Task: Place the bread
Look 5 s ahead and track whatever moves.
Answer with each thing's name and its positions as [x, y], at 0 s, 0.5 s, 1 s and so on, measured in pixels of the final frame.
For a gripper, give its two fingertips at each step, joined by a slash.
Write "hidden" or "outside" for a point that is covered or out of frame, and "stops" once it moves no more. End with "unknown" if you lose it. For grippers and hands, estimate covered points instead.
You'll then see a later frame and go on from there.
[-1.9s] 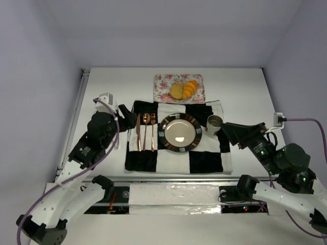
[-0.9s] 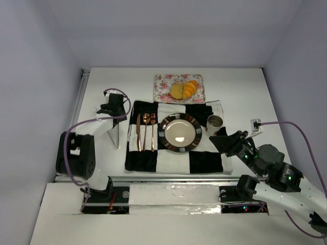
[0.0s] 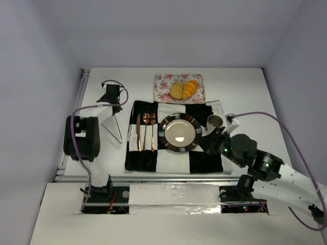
metal tongs: [110, 120] [123, 115] [135, 117] [140, 120] [142, 119] [147, 112] [169, 99] [188, 91] [193, 92] [194, 95] [196, 103]
robot's left gripper: [113, 109]/[114, 109] [121, 89]/[122, 89] [139, 101]/[139, 101] [141, 103]/[141, 103] [143, 105]/[142, 105] [144, 108]/[142, 111] [140, 107]/[145, 112] [131, 122]/[144, 125] [134, 125]/[147, 131] stops
robot's right gripper: [195, 138]/[195, 138] [154, 128]/[156, 128] [134, 133]/[142, 131] [130, 139]/[134, 138] [135, 138]/[136, 138] [139, 129]/[141, 130] [159, 111]/[163, 113] [183, 103]/[189, 106] [190, 104]/[198, 106] [188, 106]/[195, 108] [196, 104]/[200, 104]

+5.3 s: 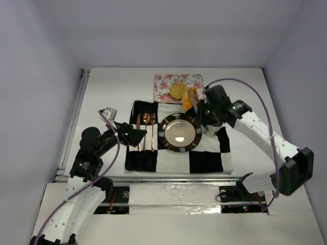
metal tongs: [198, 109] [189, 127] [187, 125] [190, 104] [189, 100] [188, 100] [198, 111] [207, 145] [208, 138] [212, 101] [236, 95]
orange croissant: [190, 99] [183, 121] [179, 134] stops
bread slice: [178, 91] [178, 91] [178, 91] [178, 91] [177, 91] [175, 91] [181, 97] [187, 130] [190, 135] stops
robot's right gripper: [194, 122]/[198, 122] [190, 157]/[193, 157] [179, 143]/[187, 143] [184, 109]/[190, 111] [182, 111]/[187, 112] [183, 111]/[185, 112] [191, 121]/[193, 122] [202, 159]/[204, 159] [201, 156]/[207, 157] [205, 116]/[210, 118] [231, 105]/[235, 107]

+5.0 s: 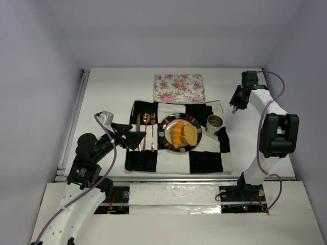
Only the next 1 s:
metal tongs: [236, 95] [235, 104] [235, 104]
robot's right gripper: [231, 105]/[235, 107] [229, 113]/[239, 116] [232, 92]/[244, 98]

